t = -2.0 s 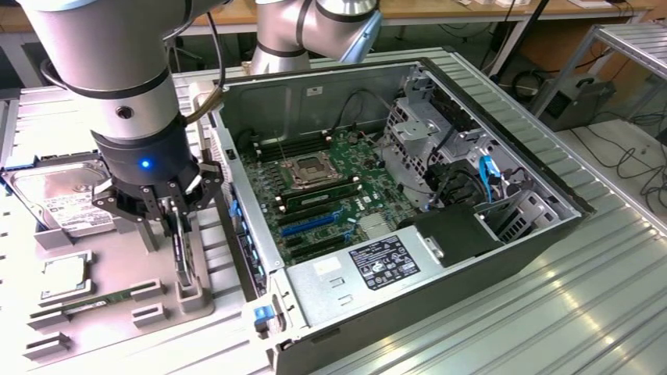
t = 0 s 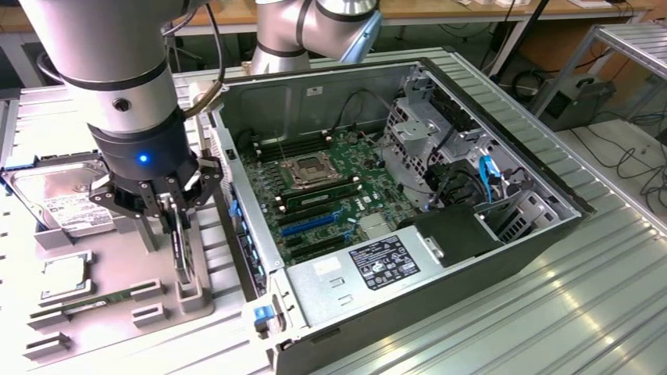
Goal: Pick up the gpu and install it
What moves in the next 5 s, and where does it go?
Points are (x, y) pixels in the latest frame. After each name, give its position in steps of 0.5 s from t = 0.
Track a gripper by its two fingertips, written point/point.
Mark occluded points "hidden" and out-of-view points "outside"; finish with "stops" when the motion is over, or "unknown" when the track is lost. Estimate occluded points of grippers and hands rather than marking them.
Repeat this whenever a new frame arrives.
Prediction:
graphics card: (180, 244) (180, 243) (180, 243) (179, 242) (179, 241) (179, 241) (178, 240) (178, 237) (177, 234) (176, 230) (175, 227)
gripper: (184, 224)/(171, 227) (184, 223)/(170, 226) (184, 222)/(170, 226) (184, 222)/(170, 225) (183, 221)/(170, 224) (183, 220)/(169, 224) (183, 220)/(169, 223) (183, 219)/(169, 222) (183, 218)/(169, 221) (181, 214)/(167, 218) (179, 207)/(164, 210)

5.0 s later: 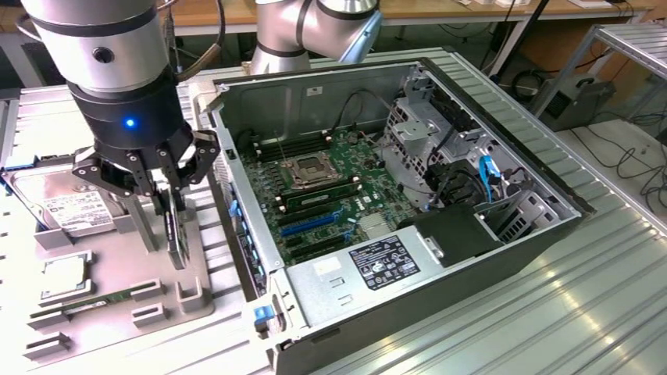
graphics card: (175, 227) (174, 225) (174, 223) (173, 220) (173, 219) (173, 219) stops
gripper: (179, 207)/(164, 210) (177, 200)/(162, 203) (177, 199)/(162, 202) (176, 198)/(161, 201) (176, 197)/(161, 200) stops

